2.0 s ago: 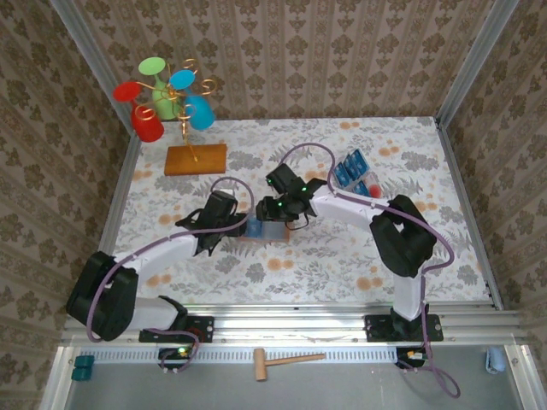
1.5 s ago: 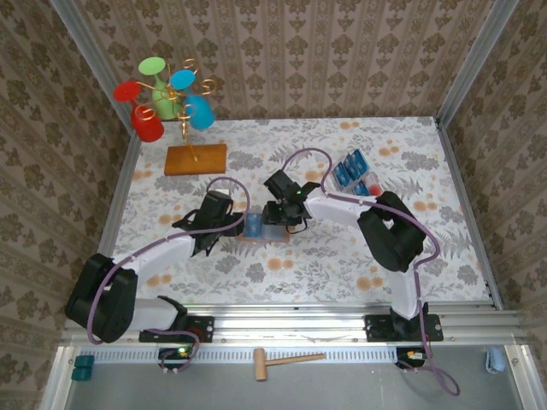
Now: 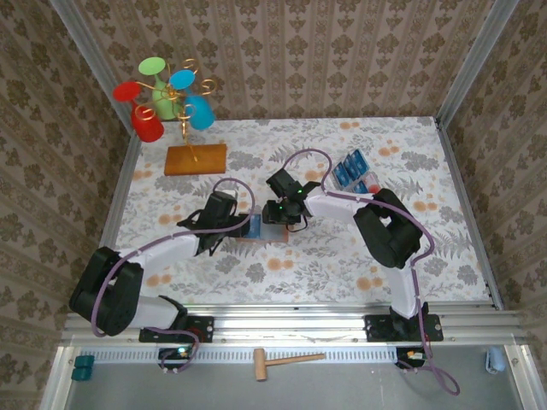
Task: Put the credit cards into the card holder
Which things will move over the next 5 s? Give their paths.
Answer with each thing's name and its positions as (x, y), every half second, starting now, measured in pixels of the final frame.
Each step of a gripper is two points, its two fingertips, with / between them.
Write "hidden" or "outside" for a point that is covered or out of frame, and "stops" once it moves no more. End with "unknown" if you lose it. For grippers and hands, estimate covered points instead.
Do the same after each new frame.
brown card holder with clear sleeves: (263, 228) (260, 229) (258, 230) (255, 231) (255, 231) (255, 231) (255, 231) (255, 230) (255, 229) (269, 228) (280, 227)
blue credit card: (252, 225) (248, 227) (246, 229) (243, 231) (242, 231) (242, 231) (242, 231) (242, 231) (243, 231) (256, 229) (267, 227)
robot's left gripper: (224, 219)/(244, 221) (230, 226)/(250, 228) (230, 225)/(250, 228) (216, 218)/(236, 218) (201, 218)/(220, 214) (201, 217)/(220, 213) (207, 224)/(226, 221) (213, 228)/(231, 225) (214, 225)/(232, 222) (218, 220)/(237, 218) (222, 220)/(241, 219)
robot's right gripper: (267, 220)/(277, 220) (263, 218)/(272, 219) (260, 221)/(269, 223) (252, 215)/(261, 218) (231, 218)/(240, 220) (232, 229)/(241, 231) (239, 222)/(249, 223) (276, 212)/(289, 211) (289, 219)/(289, 219) (305, 219)/(305, 219) (310, 217)/(321, 216)

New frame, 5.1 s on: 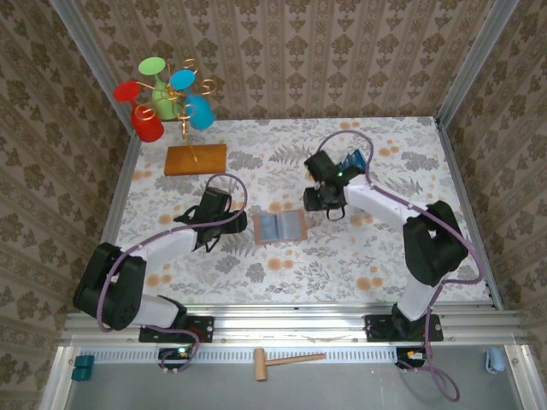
blue credit card: hidden (363, 196) (363, 196) (363, 196) (363, 195) (361, 192) (353, 184) (330, 187) (300, 210) (292, 212) (289, 216)
robot's left gripper: (222, 220)/(241, 219) (224, 219)/(243, 218) (225, 220)/(244, 220) (226, 218)/(245, 218) (227, 217)/(245, 216) (227, 217)/(246, 216) (226, 218)/(245, 218) (232, 217)/(251, 219) (238, 215)/(257, 219) (238, 220)/(258, 225) (239, 220)/(258, 225)
robot's right gripper: (311, 205)/(324, 203) (350, 172)/(362, 172) (359, 184)/(370, 184) (361, 191)/(370, 191) (364, 191)/(367, 191) (363, 190)/(363, 190) (358, 175)/(358, 175) (329, 185)/(329, 185) (306, 210)/(306, 210) (296, 209)/(296, 209) (293, 214)/(293, 214)

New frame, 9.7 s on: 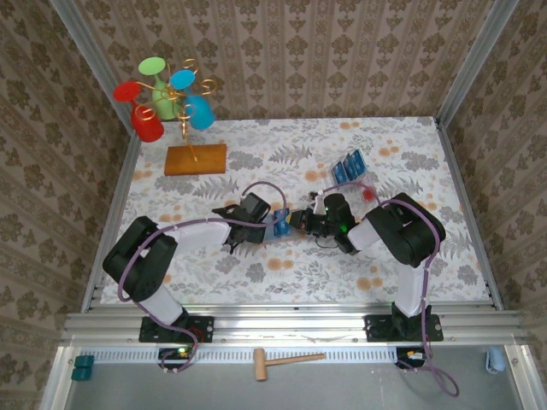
robot's right gripper: (287, 220)/(287, 220) (286, 222)/(286, 222) (286, 223)/(286, 223) (286, 224)/(286, 224) (286, 224)/(286, 224) (283, 224)/(283, 224) (279, 223)/(282, 224) (280, 221)/(290, 225) (286, 214)/(295, 215) (294, 218)/(294, 218) (299, 219)/(299, 219)

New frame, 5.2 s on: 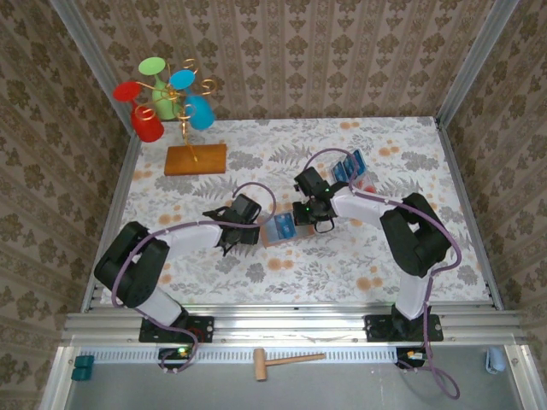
blue credit card: (285, 225) (285, 225) (283, 226) (278, 227) (277, 227) (274, 228) (273, 228) stops
robot's right gripper: (300, 219)/(300, 219) (299, 223)/(299, 223) (292, 223)/(292, 223) (287, 225)/(287, 225) (286, 226)/(286, 226) (278, 224)/(278, 224) (279, 221)/(279, 221) (281, 220)/(281, 220) (281, 222)/(281, 222) (278, 223)/(278, 223) (276, 224)/(276, 224)

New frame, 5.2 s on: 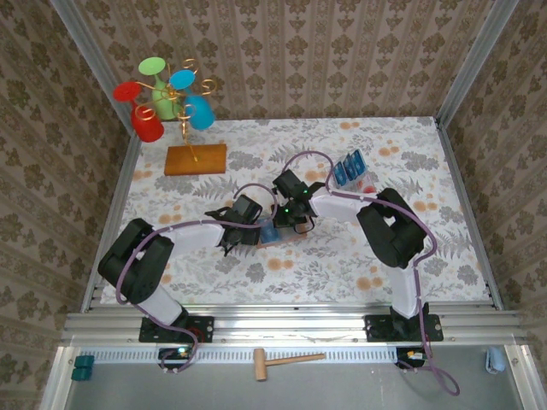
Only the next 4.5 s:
robot's left gripper: (233, 231)/(252, 234) (227, 228)/(246, 230) (226, 227)/(245, 228) (230, 230)/(250, 232) (230, 229)/(250, 232) (228, 219)/(249, 218) (240, 224)/(262, 221) (247, 226)/(268, 223) (249, 224)/(270, 221) (261, 219)/(280, 215)
robot's right gripper: (277, 223)/(277, 223) (285, 228)/(285, 228) (284, 225)/(284, 225) (280, 227)/(280, 227) (278, 229)/(278, 229) (288, 213)/(301, 212) (300, 224)/(320, 224) (305, 228)/(316, 228) (309, 228)/(316, 228) (310, 228)/(316, 229)

